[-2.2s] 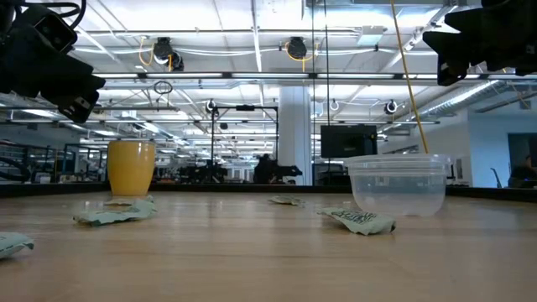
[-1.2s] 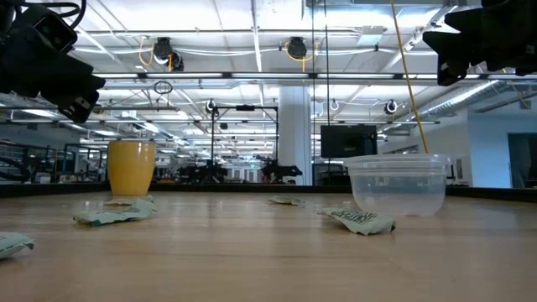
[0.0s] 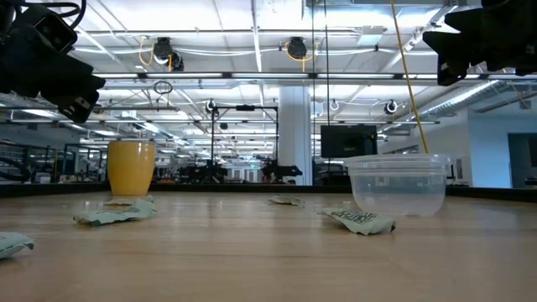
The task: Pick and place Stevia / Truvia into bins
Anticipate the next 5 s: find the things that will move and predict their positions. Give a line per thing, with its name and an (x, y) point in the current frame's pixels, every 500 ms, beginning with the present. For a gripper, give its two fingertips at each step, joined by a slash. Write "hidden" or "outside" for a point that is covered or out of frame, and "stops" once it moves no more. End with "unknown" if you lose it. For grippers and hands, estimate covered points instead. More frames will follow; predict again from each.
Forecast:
robot's left gripper: (102, 83)/(90, 72) (102, 83)/(90, 72) (102, 82)/(90, 72) (102, 82)/(90, 71) (94, 72)/(80, 58) (111, 80)/(101, 70) (134, 76)/(132, 67) (137, 44)/(134, 32) (168, 39)/(168, 32) (151, 141)/(150, 139) (153, 193)/(152, 195)
robot's right gripper: (446, 37)/(428, 51) (446, 32)/(428, 46) outside/(414, 8) outside/(372, 12) (367, 26)/(364, 39) (377, 28)/(373, 41) (375, 42)/(374, 54) (376, 33)/(375, 45) (339, 31)/(340, 41) (331, 78)/(332, 85) (332, 80)/(333, 86)

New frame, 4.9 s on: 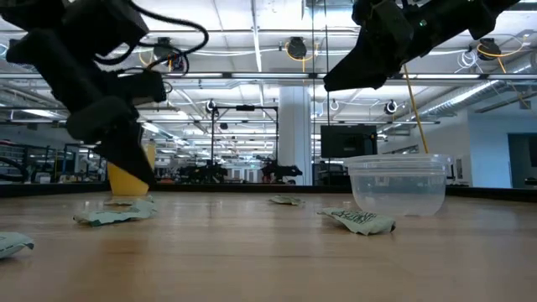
green sweetener packet: (128, 201) (133, 202) (202, 130) (270, 95) (336, 84) (360, 110) (374, 144) (392, 175) (405, 204) stops
robot's left gripper: (156, 184)/(155, 185) (151, 204)/(151, 205) (230, 124)/(230, 124) (266, 70)/(266, 70) (346, 74)/(346, 73) (400, 148)/(403, 147) (395, 150)/(398, 149) (390, 141)/(398, 138) (368, 56)/(373, 46) (350, 61)/(355, 53) (345, 67)/(351, 60)
robot's right gripper: (332, 80)/(333, 86) (332, 80)/(333, 86) (332, 80)/(333, 87) (354, 89)/(350, 100) (354, 41)/(351, 55) (363, 50)/(359, 64) (373, 48)/(367, 61) (480, 50)/(454, 72) outside outside outside

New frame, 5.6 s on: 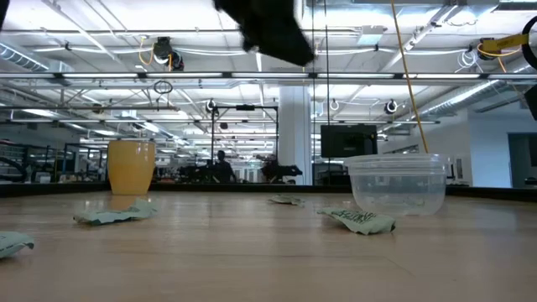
green sweetener packet: hidden (527, 164) (382, 31) (373, 123) (382, 180) (380, 195) (384, 199) stops
robot's left gripper: (305, 62)/(311, 58) outside outside outside outside outside outside outside outside stops
robot's right gripper: outside outside (383, 27)/(383, 27) (390, 118)/(390, 118) (393, 158)/(393, 158) (394, 158)/(391, 159) (362, 81)/(359, 86) (309, 114)/(308, 116) (290, 171)/(291, 171) (286, 172)/(287, 172) (292, 191)/(293, 190)

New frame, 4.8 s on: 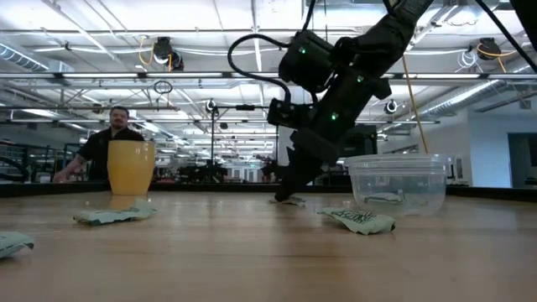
green sweetener packet: (288, 200) (289, 195) (288, 163) (352, 99) (386, 86) (419, 130) (422, 179) (421, 189) stops
robot's left gripper: outside outside outside outside outside outside outside outside outside (154, 30)/(148, 16) (175, 63)/(174, 53)
robot's right gripper: (291, 191)/(292, 190) (295, 193)/(296, 192) (288, 152)/(288, 152) (352, 86)/(352, 86) (374, 79)/(374, 79) (406, 128)/(406, 128) (414, 137)/(403, 139) (391, 97)/(380, 102) (355, 41)/(350, 48) (346, 31)/(341, 39) (350, 55)/(346, 61)

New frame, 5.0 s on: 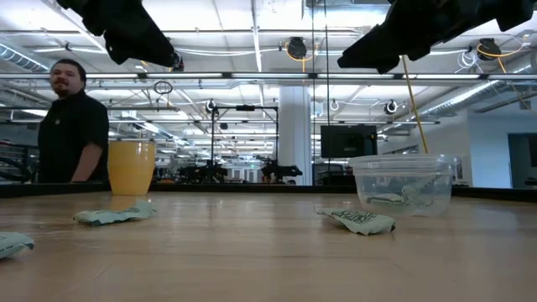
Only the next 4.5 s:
green sweetener packet: (116, 215) (116, 215) (116, 215) (116, 215) (116, 215) (116, 215) (116, 215) (116, 215) (134, 208) (281, 159)
robot's left gripper: (175, 63)/(174, 53) (175, 62)/(172, 53) (155, 96)/(147, 85) (75, 177)/(57, 172) (60, 198)/(39, 197) (120, 161)/(106, 157) (152, 182)/(145, 180) (150, 208)/(142, 205) (161, 209)/(161, 209) (309, 100)/(309, 100)
robot's right gripper: (350, 55)/(346, 61) (350, 55)/(346, 62) (354, 54)/(348, 61) (353, 54)/(348, 61) (355, 56)/(349, 62) (352, 54)/(346, 59) (350, 56)/(345, 61) (352, 59)/(346, 64) (351, 58)/(346, 63) (373, 60)/(368, 65)

